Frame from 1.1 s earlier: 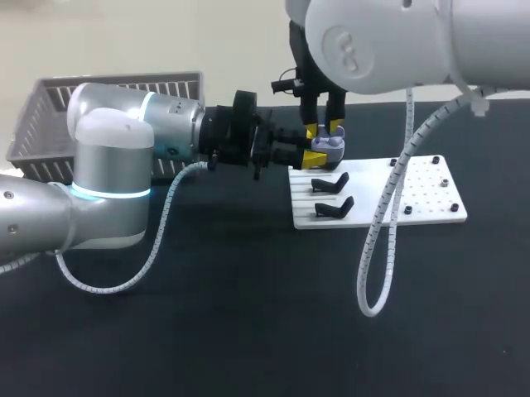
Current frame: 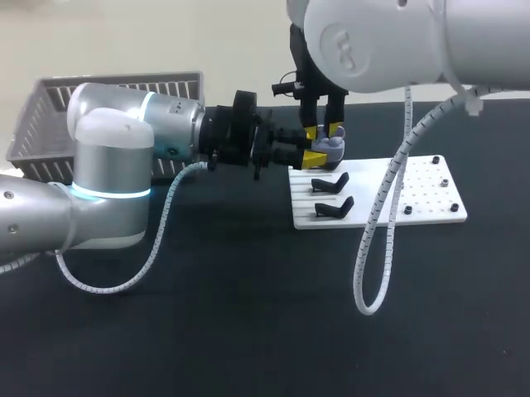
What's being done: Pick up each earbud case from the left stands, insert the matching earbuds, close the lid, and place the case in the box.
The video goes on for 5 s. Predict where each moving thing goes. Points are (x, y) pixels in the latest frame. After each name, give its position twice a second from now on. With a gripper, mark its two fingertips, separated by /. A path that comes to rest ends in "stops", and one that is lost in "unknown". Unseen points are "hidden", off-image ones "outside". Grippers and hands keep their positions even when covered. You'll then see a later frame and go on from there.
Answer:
purple earbud case: (328, 145) (328, 145) (328, 145) (328, 145) (328, 145) (328, 145) (328, 145) (328, 147) (328, 148) (309, 130) (246, 89)
robot's left gripper: (326, 145)/(324, 158) (326, 145)/(324, 158) (326, 145)/(324, 158) (326, 145)/(324, 158) (326, 145)/(324, 158) (326, 145)/(324, 158) (326, 145)/(324, 158) (326, 145)/(324, 158) (326, 145)/(324, 158) (311, 129)/(311, 142) (249, 83)/(251, 98)
robot's right gripper: (316, 137)/(326, 136) (310, 136)/(329, 133) (312, 99)/(369, 100) (330, 108)/(385, 109) (335, 121)/(389, 123) (333, 127)/(388, 130) (332, 131)/(388, 133) (324, 110)/(381, 111) (329, 84)/(389, 85) (352, 91)/(412, 95) (352, 91)/(413, 96)

